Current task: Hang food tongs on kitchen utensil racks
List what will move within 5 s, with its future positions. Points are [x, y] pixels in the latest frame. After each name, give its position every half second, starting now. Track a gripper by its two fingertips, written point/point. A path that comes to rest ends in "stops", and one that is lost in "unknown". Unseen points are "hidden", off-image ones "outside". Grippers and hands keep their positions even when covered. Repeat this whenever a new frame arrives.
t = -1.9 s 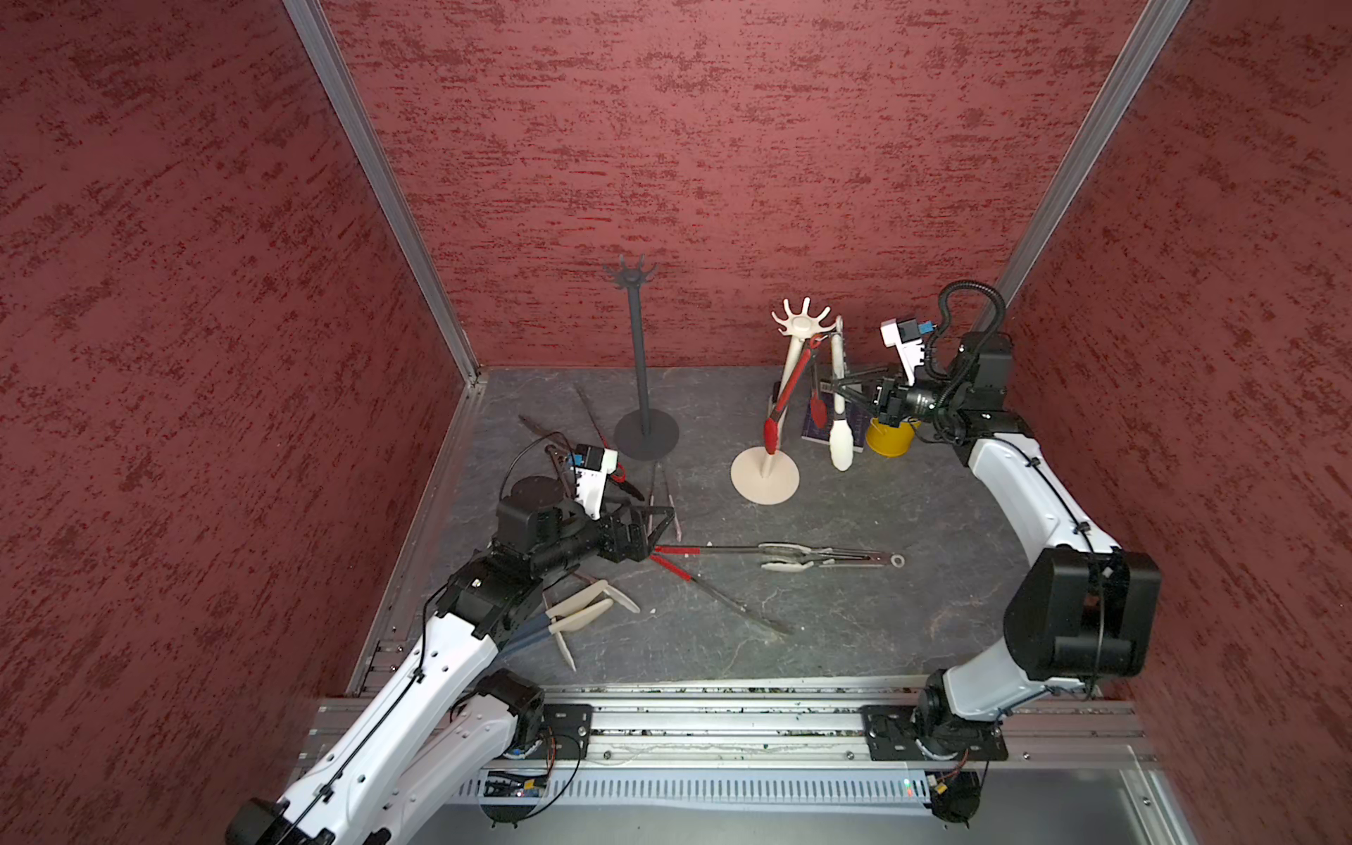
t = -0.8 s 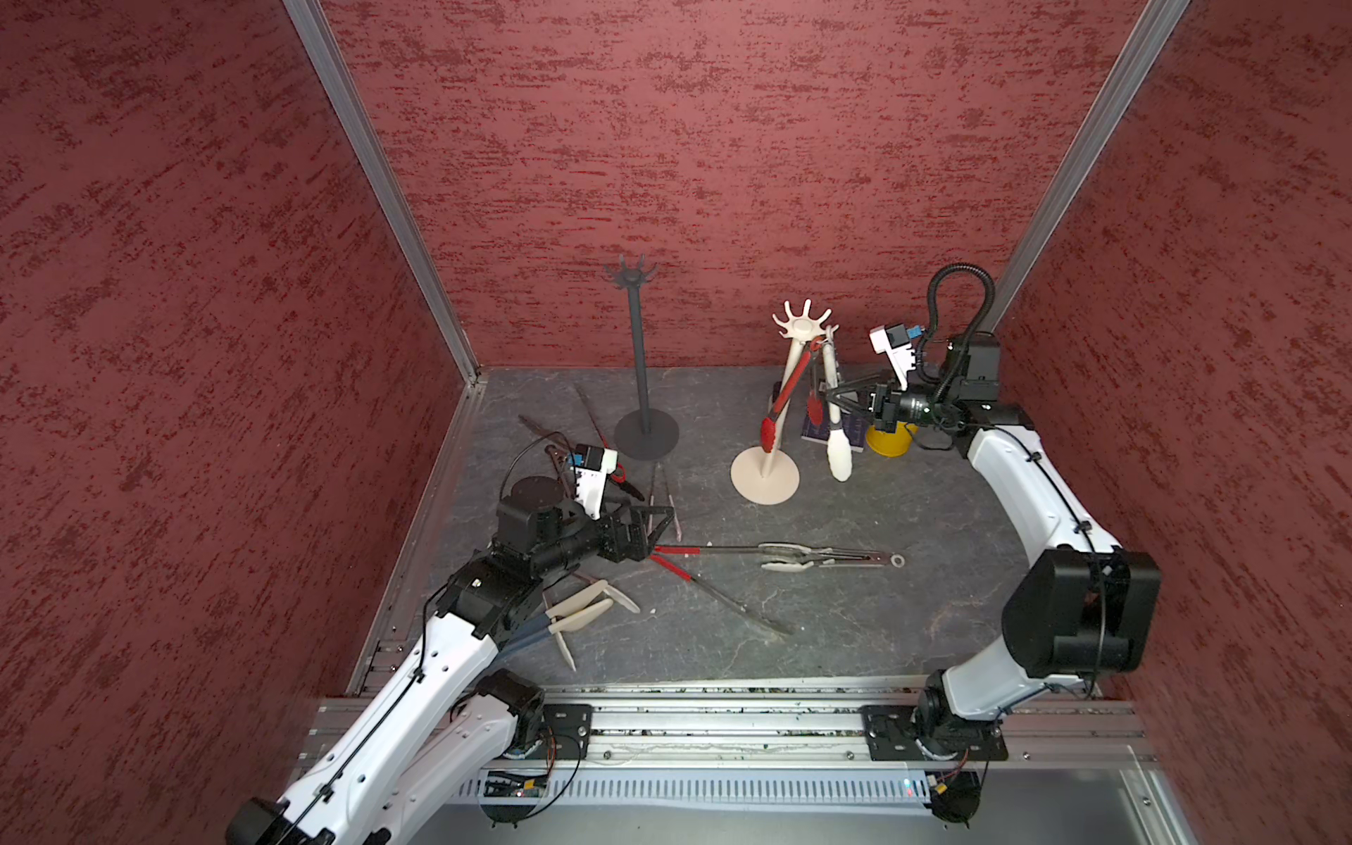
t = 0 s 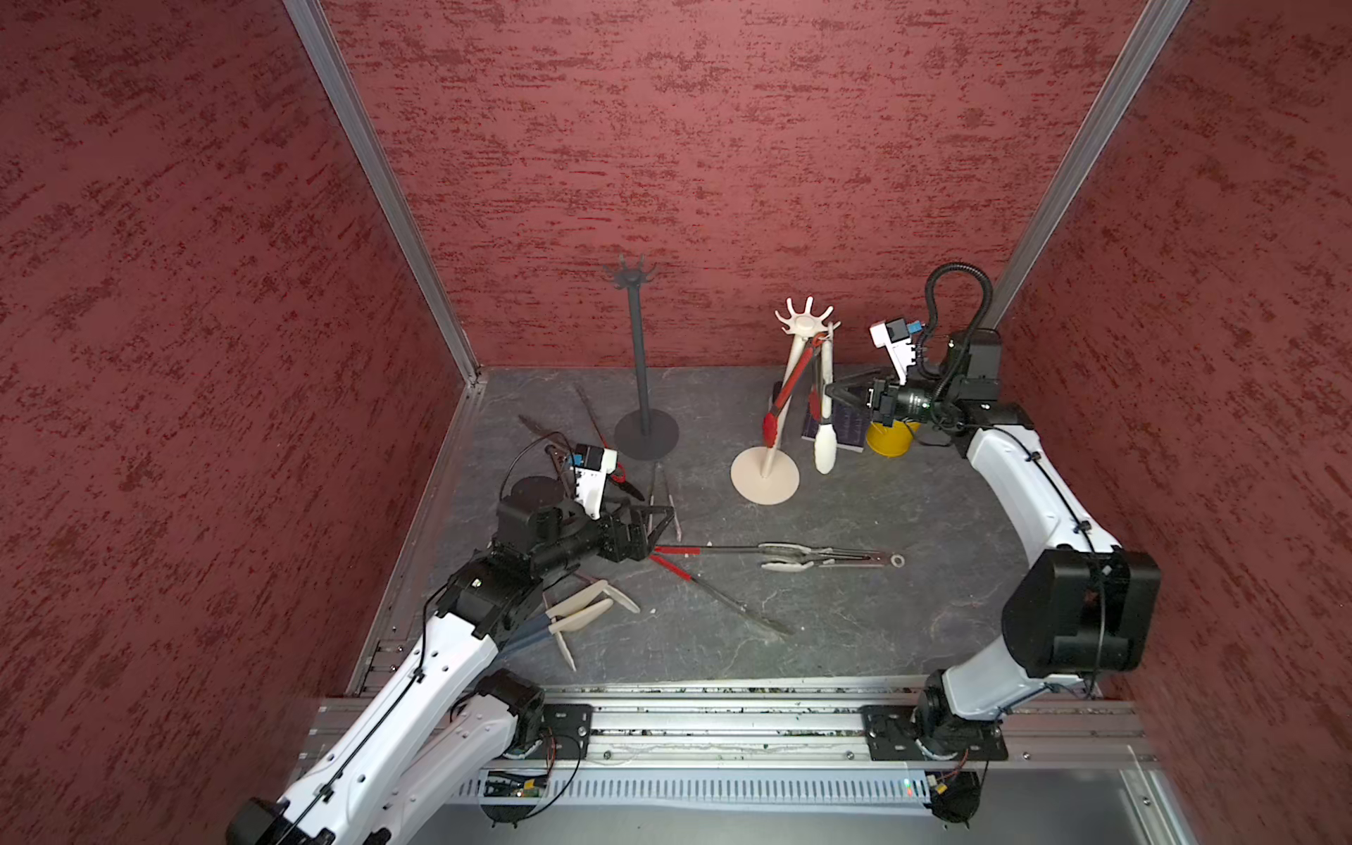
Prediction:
robot's left gripper: [632, 502]/[672, 512] [630, 502]/[671, 511] [633, 502]/[674, 511] [643, 511]/[683, 521] [655, 562]/[700, 558] [654, 602]/[703, 581] [666, 621]/[706, 593] [679, 607]/[709, 582] [674, 594]/[694, 576] [681, 585]/[697, 573] [686, 578]/[693, 574]
robot's right gripper: [828, 388]/[830, 384] [838, 372]/[859, 357] [855, 395]/[892, 379] [856, 445]/[890, 443] [852, 465]/[884, 465] [840, 483]/[874, 478] [823, 506]/[854, 490] [809, 516]/[838, 495] [802, 514]/[829, 493] stops

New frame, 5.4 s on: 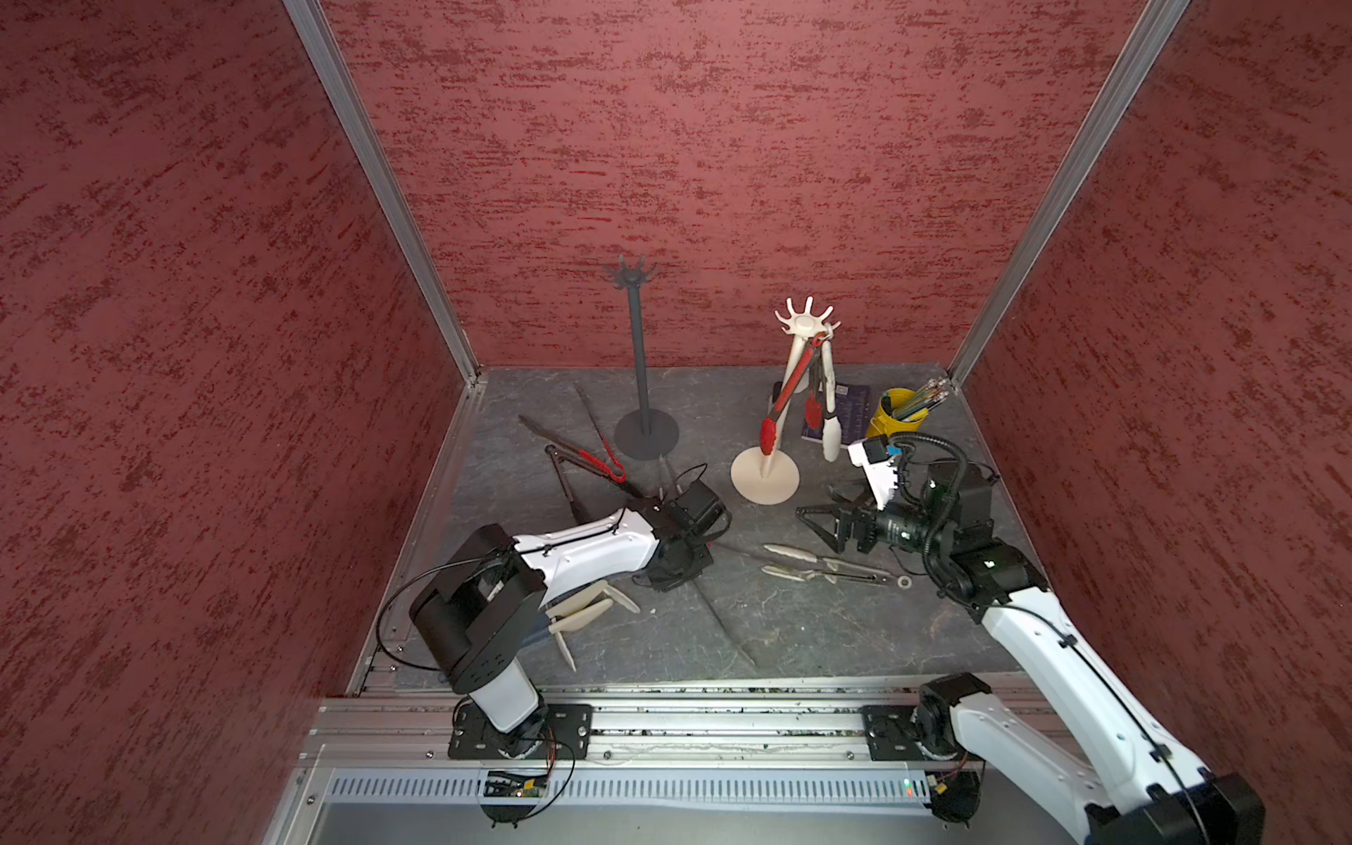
long red-handled steel tongs: [729, 579] [727, 577] [704, 544] [686, 509] [681, 467] [718, 450] [752, 454] [775, 446] [777, 433] stops
robot's left gripper: [685, 574]/[690, 571] [689, 554]/[691, 554] [681, 529]/[684, 528] [650, 481]/[653, 482] [655, 438]/[659, 440] [700, 418]/[703, 420] [733, 421]/[737, 424] [756, 413]/[759, 416] [754, 403]/[757, 405] [761, 399]/[765, 401] [763, 389]/[767, 391]

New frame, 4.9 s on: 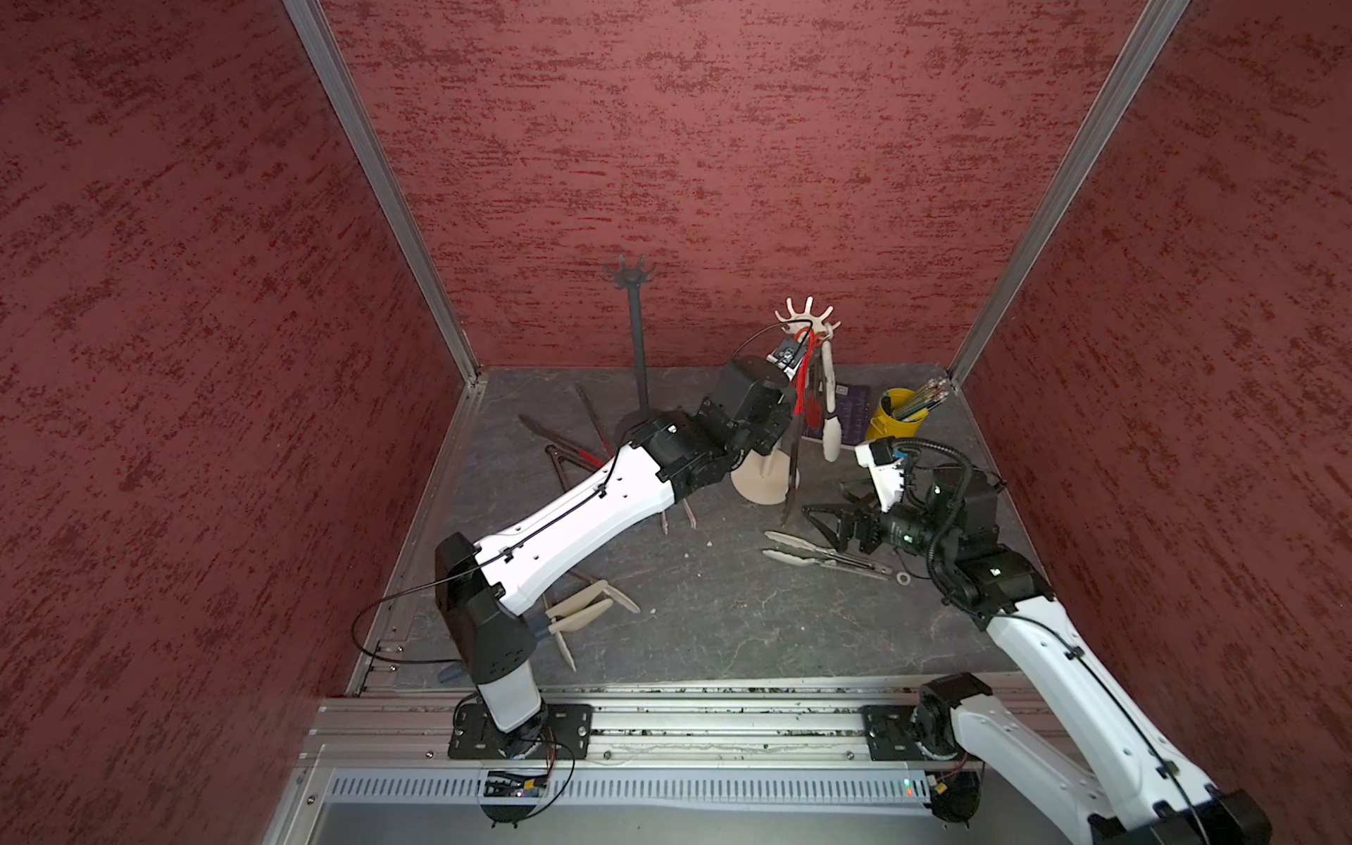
robot's left gripper: [762, 391]/[765, 394] [762, 393]/[765, 395] [764, 395]/[767, 398] [756, 397]/[770, 407] [735, 385]/[779, 412] [715, 380]/[775, 410] [693, 401]/[755, 434] [683, 421]/[742, 457] [676, 437]/[734, 472] [668, 447]/[726, 481] [664, 450]/[722, 482]
robot's right gripper: [802, 509]/[833, 488] [802, 510]/[833, 488] [801, 510]/[832, 490] [800, 510]/[831, 491] [800, 507]/[831, 494] [802, 509]/[832, 512] [809, 519]/[834, 540] [814, 556]/[837, 583] [823, 566]/[839, 590] stops

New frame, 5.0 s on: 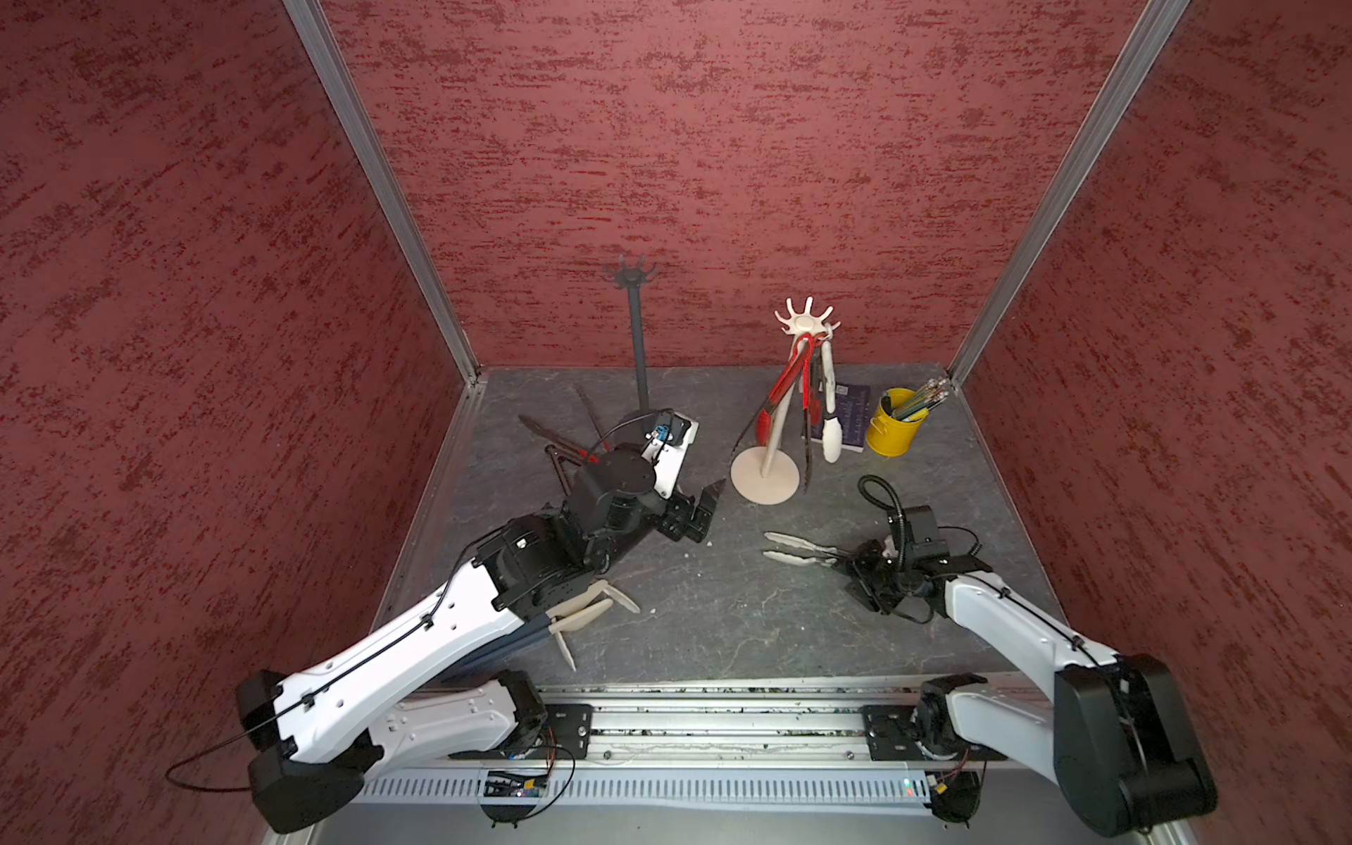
cream-tipped steel tongs with ring: [832, 560] [832, 557] [832, 558] [832, 558] [834, 560] [832, 556] [832, 560] [828, 572] [805, 594] [795, 597] [792, 594]
robot's left gripper: [664, 450]/[722, 482] [660, 451]/[718, 483] [656, 452]/[714, 482] [652, 453]/[709, 481] [650, 454]/[708, 482] [649, 454]/[707, 482] [649, 456]/[706, 483] [655, 460]/[711, 489] [684, 487]/[734, 522] [712, 524]/[757, 562] [739, 553]/[778, 587]
robot's right gripper: [833, 566]/[846, 586] [830, 534]/[842, 555] [830, 548]/[842, 570] [834, 557]/[844, 576] [835, 560]/[845, 577] [834, 554]/[842, 566] [841, 556]/[845, 560] [846, 567]/[850, 570] [812, 586]/[816, 589] [800, 582]/[814, 596] [812, 558]/[838, 581]

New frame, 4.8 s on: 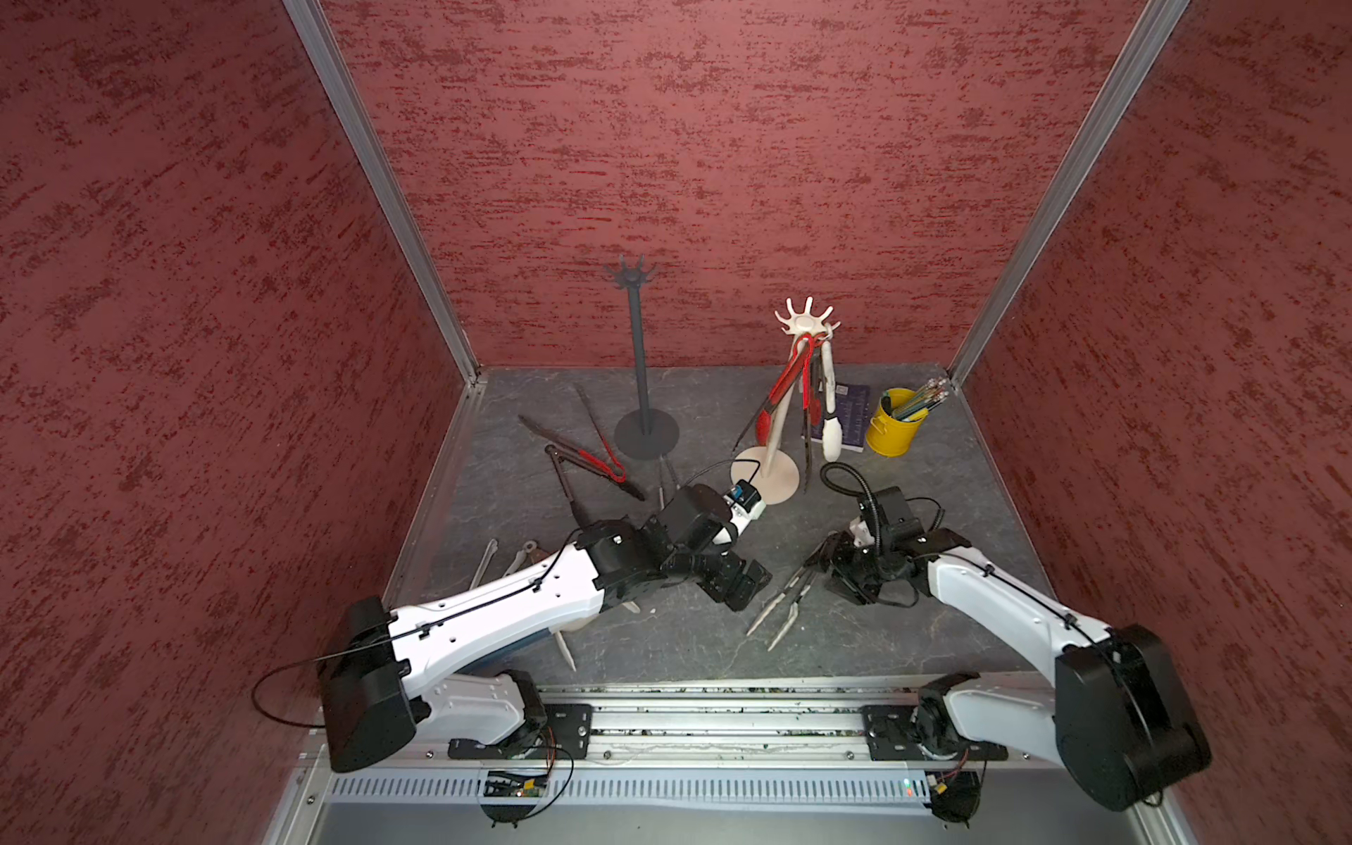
cream-tipped steel tongs with ring: [792, 594] [792, 594] [792, 594] [792, 594] [792, 594] [792, 594] [792, 591] [787, 588] [781, 578] [775, 562] [769, 544]
robot's left gripper: [728, 544]/[769, 580] [753, 568]/[790, 600] [773, 576]/[801, 598] [779, 578]/[804, 596] [777, 578]/[798, 592] [780, 580]/[797, 591] [786, 584]/[794, 590] [785, 585]/[790, 589] [774, 583]/[778, 586] [766, 565]/[771, 569] [766, 544]/[770, 547]
robot's right gripper: [805, 565]/[826, 585] [826, 526]/[861, 552] [839, 511]/[881, 537] [845, 505]/[887, 530] [847, 504]/[889, 530] [848, 504]/[889, 530] [847, 500]/[886, 528] [848, 498]/[886, 527] [848, 493]/[885, 522] [846, 483]/[882, 512] [841, 469]/[875, 496]

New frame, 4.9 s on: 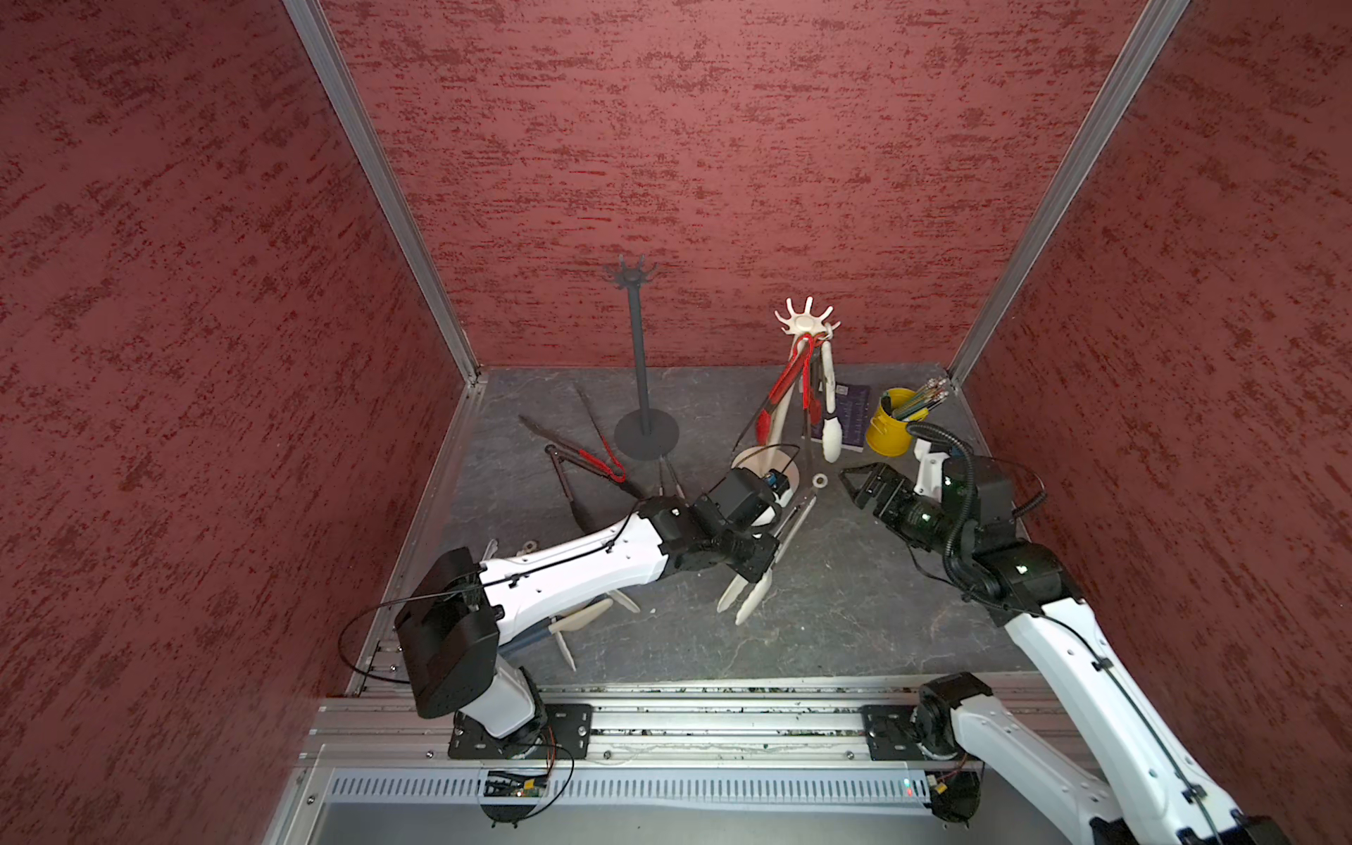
cream-tipped steel tongs with ring: [771, 549] [762, 524] [750, 492] [736, 448] [728, 423] [732, 423] stops
robot's left gripper: [766, 548]/[771, 551] [761, 526]/[765, 529] [741, 487]/[746, 490] [715, 435]/[719, 437] [732, 420]/[735, 423] stops
robot's right gripper: [842, 473]/[878, 501] [834, 457]/[867, 474] [839, 450]/[873, 452] stops

